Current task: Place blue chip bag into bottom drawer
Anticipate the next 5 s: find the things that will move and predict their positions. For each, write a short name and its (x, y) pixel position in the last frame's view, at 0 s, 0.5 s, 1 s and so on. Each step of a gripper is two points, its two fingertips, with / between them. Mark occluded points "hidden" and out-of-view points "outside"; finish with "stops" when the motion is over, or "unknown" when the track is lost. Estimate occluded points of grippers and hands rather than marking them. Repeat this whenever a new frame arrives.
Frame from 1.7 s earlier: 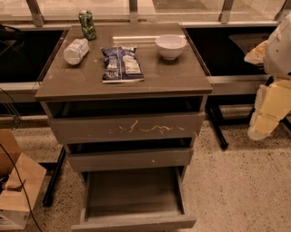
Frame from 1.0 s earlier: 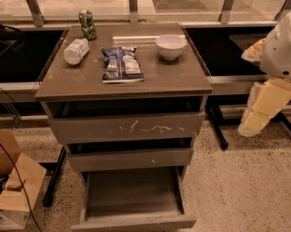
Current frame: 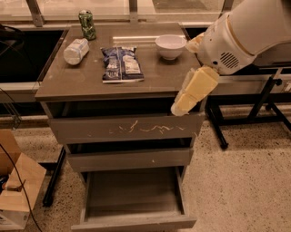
robot gripper: (177, 112)/(186, 46) (168, 109)/(180, 46) (152, 104)/(165, 46) (136, 98)/(149, 47) (127, 92)/(138, 49) (125, 92)/(136, 51) (118, 87)/(131, 53) (112, 83)/(125, 54) (110, 83)/(123, 56) (111, 80)/(121, 58) (112, 76)/(120, 60)

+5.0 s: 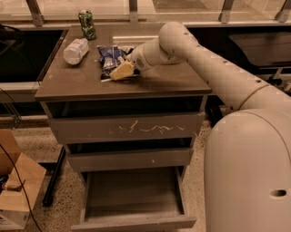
blue chip bag: (118, 63) (115, 60) (110, 54) (105, 50) (101, 53) (111, 67) (110, 80) (107, 102) (115, 125) (122, 141) (122, 148)
robot gripper: (112, 76)/(120, 60) (115, 70)/(119, 59) (113, 63)/(116, 53) (110, 61)/(113, 48) (110, 65)/(113, 48) (122, 80)/(125, 63) (121, 92)/(123, 74) (118, 114)/(120, 95) (124, 138)/(127, 121) (130, 155)/(132, 140) (129, 160)/(131, 146)

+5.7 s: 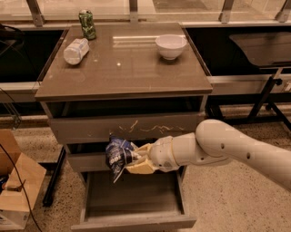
blue chip bag: (122, 156) (124, 161) (127, 166) (130, 172) (134, 178) (136, 184) (138, 189) (139, 195) (139, 199) (140, 201) (141, 203)
robot gripper: (127, 167)/(130, 154) (129, 172)/(132, 160) (131, 177)/(134, 166) (133, 182)/(137, 172) (135, 188)/(140, 180) (138, 194)/(141, 186) (140, 198)/(143, 192) (140, 203)/(143, 197) (140, 207)/(144, 201) (140, 208)/(144, 203) (141, 209)/(145, 204)

